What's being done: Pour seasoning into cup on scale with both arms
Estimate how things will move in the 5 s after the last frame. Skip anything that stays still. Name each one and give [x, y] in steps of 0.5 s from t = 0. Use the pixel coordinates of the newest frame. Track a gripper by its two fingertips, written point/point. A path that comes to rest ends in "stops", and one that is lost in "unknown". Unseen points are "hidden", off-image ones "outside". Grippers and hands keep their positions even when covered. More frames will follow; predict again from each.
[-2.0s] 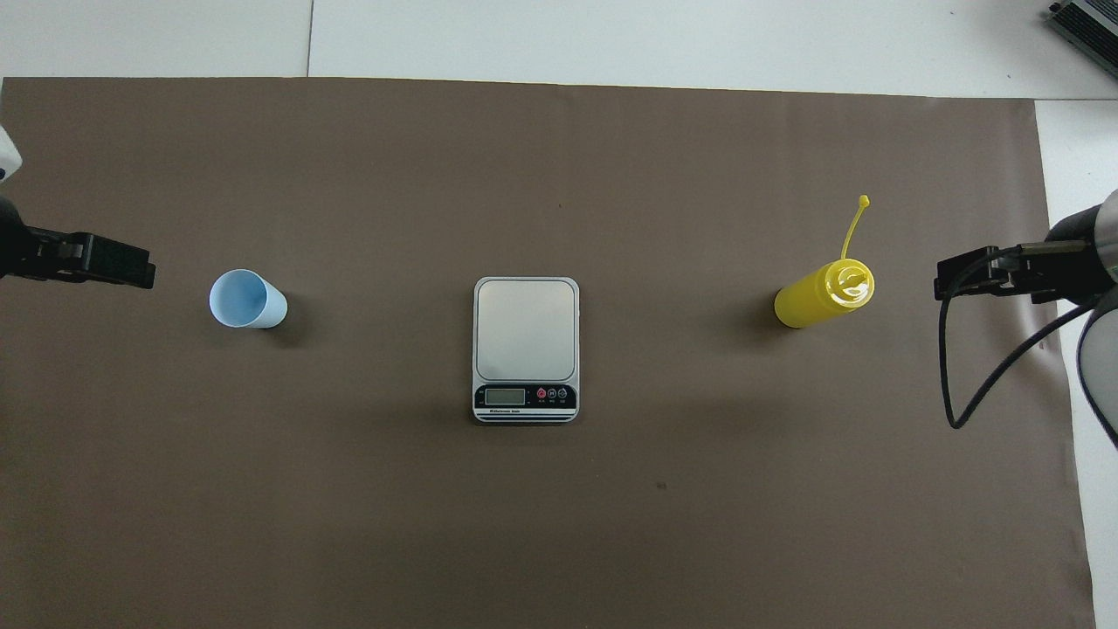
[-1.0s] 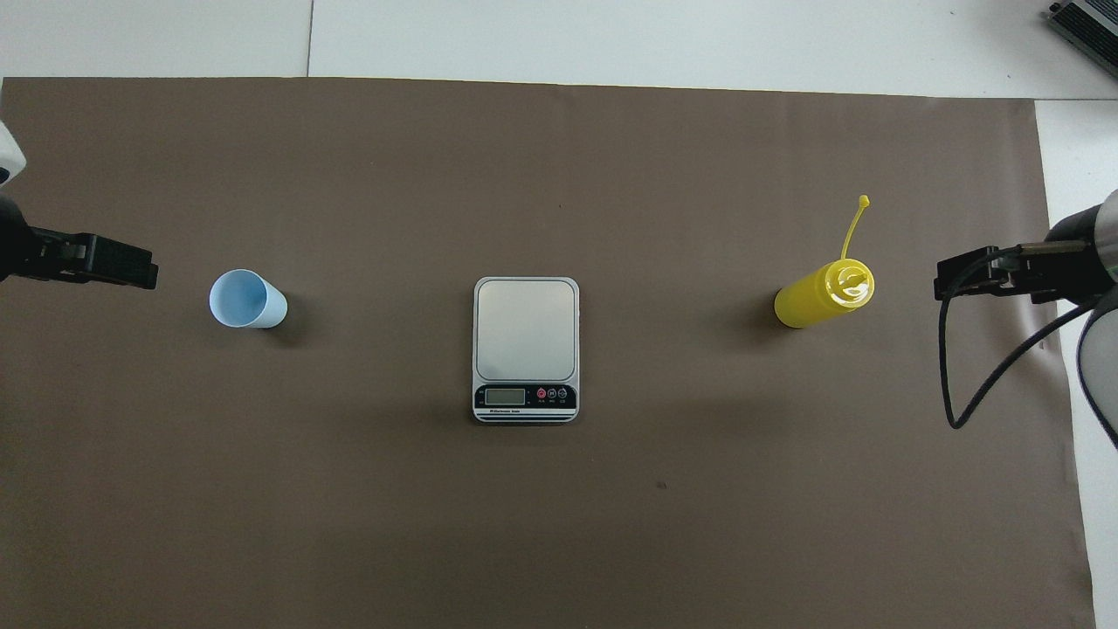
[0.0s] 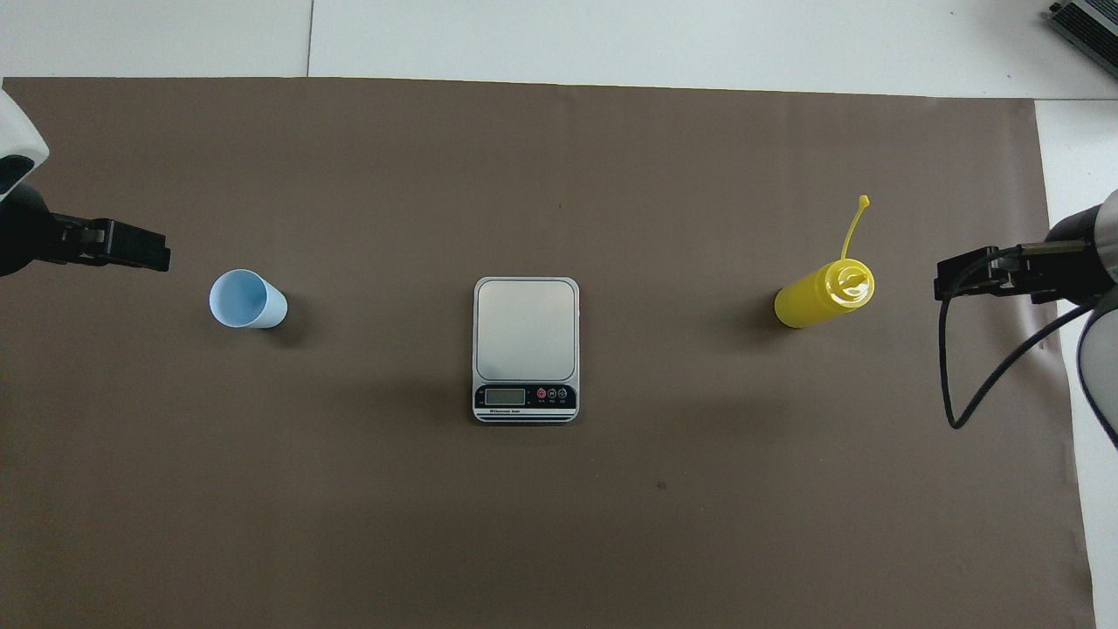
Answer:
blue cup: [248, 299] [248, 299] [248, 299] [248, 299] [245, 294] [265, 273] [331, 248] [450, 268] [511, 291] [518, 299] [519, 301]
robot's left gripper: [157, 256]/[59, 250] [189, 228]/[110, 231] [220, 275]/[151, 284] [242, 289]/[178, 298] [227, 294]/[211, 296] [200, 265]/[197, 265] [303, 252]/[300, 252] [433, 271]/[430, 272] [491, 296]/[488, 297] [495, 305]/[493, 306] [495, 306]/[492, 307]

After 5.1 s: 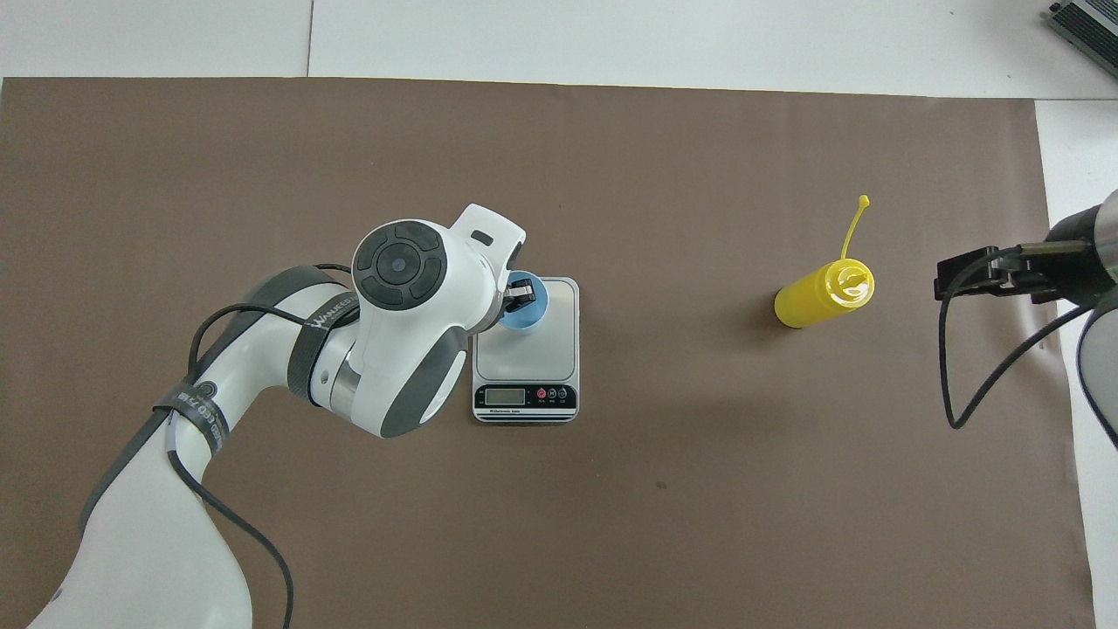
yellow squeeze bottle: [825, 294] [825, 294] [825, 294] [825, 294] [825, 294] [825, 294] [825, 294] [825, 294] [825, 292] [823, 280] [809, 260]
robot's left gripper: [495, 306]/[492, 308] [493, 287]/[433, 304] [379, 254]/[305, 269] [259, 267]/[176, 269] [182, 278]/[93, 274] [150, 274]/[53, 269] [127, 287]/[26, 279] [126, 288]/[26, 281] [131, 289]/[32, 284] stops
robot's right gripper: [1035, 290]/[943, 287] [1040, 288]/[949, 290] [1032, 278]/[957, 300] [997, 273]/[946, 310] [941, 264]/[907, 311] [899, 271]/[871, 321] [868, 279]/[843, 328] [842, 280]/[818, 325] [825, 272]/[801, 319] [820, 262]/[803, 293] [808, 245]/[794, 276]

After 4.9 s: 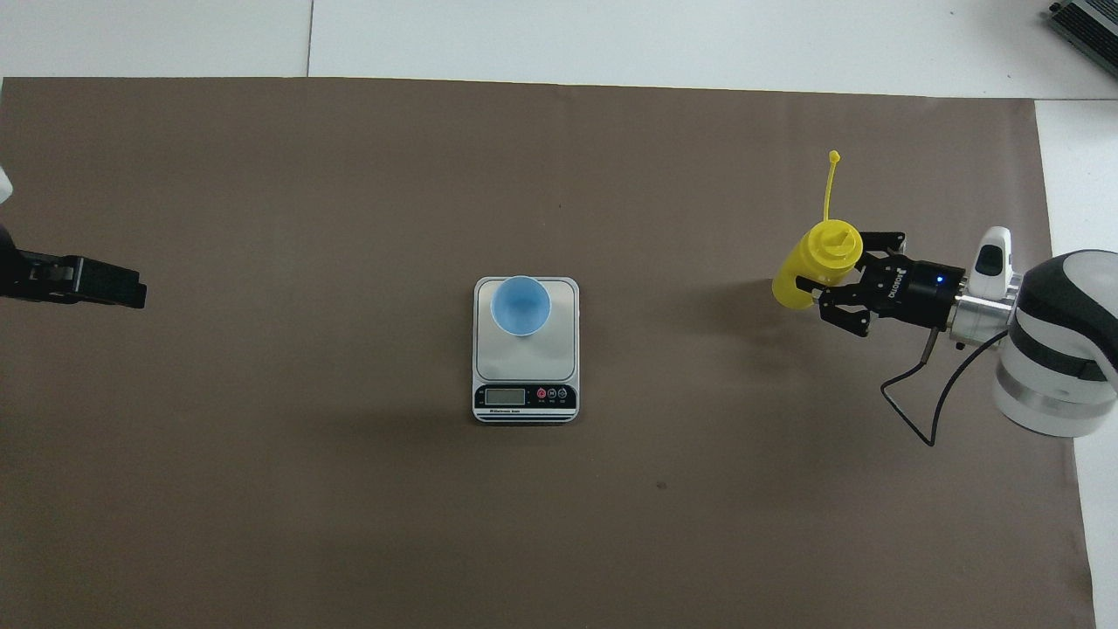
yellow squeeze bottle: [817, 264] [777, 244] [744, 235] [683, 241] [648, 244] [627, 239] [616, 246] [620, 240] stops
robot's right gripper: [809, 249]/[795, 278] [784, 223]/[768, 256] [751, 231]/[737, 263] [697, 233]/[681, 266] [657, 228]/[646, 264] [628, 218]/[631, 253] [609, 229]/[620, 262] [608, 224]/[625, 253] [608, 221]/[626, 250] [606, 216]/[623, 245] [611, 211]/[621, 244]

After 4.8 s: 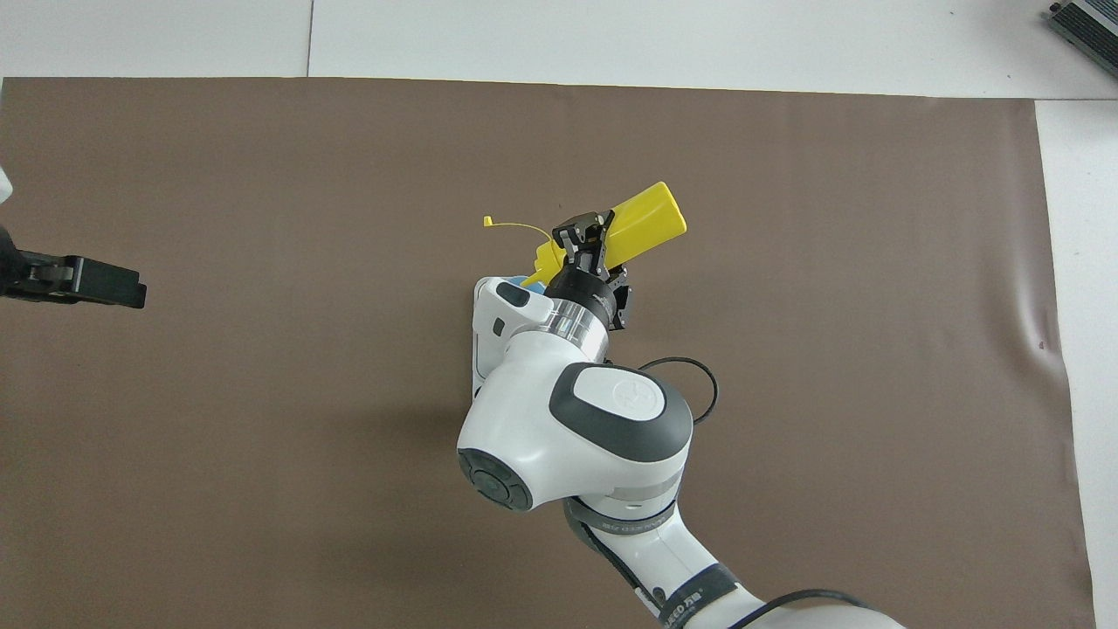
yellow squeeze bottle: [615, 234] [630, 229] [648, 222] [679, 210] [752, 191] [816, 211] [826, 243] [817, 268] [818, 280] [817, 293] [817, 297]
robot's right gripper: [607, 212]/[621, 243] [629, 206]/[630, 242] [654, 211]/[641, 248] [710, 197]/[691, 234] [749, 182]/[729, 216] [823, 194]/[803, 225] [814, 229]/[794, 257] [809, 255]/[788, 280] [814, 266]/[793, 289] [813, 275]/[790, 298] [836, 269]/[794, 309]

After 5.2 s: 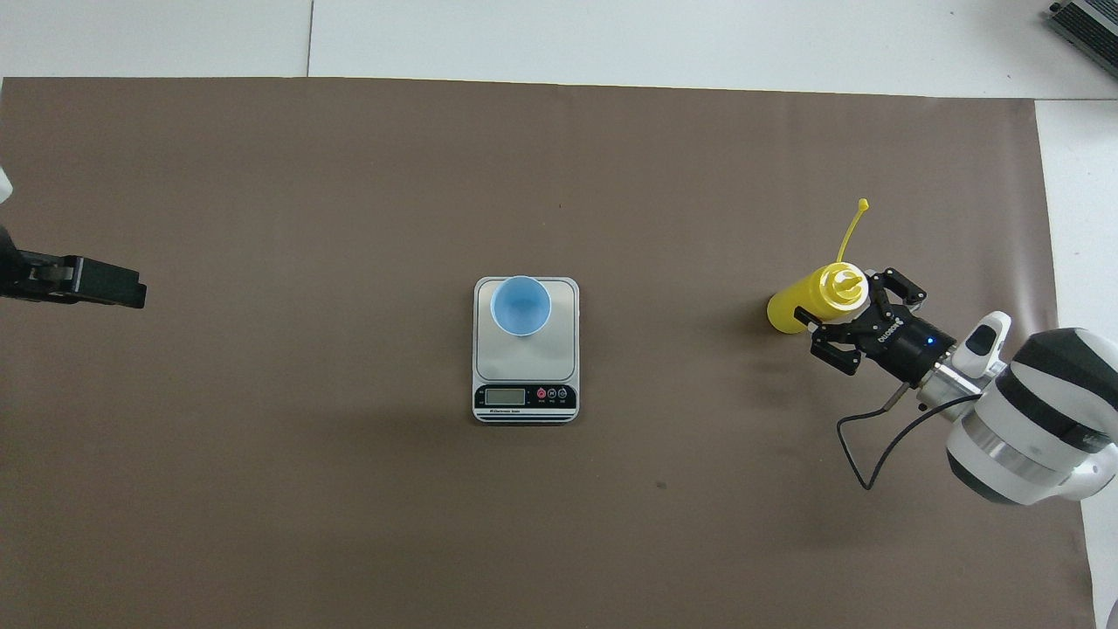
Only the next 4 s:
robot's right gripper: [840, 266]/[796, 307] [859, 257]/[813, 302] [859, 256]/[814, 301] [870, 262]/[826, 307] [912, 270]/[867, 320] [979, 267]/[925, 317] [958, 272]/[878, 303] [963, 279]/[868, 284] [1048, 277]/[945, 271]

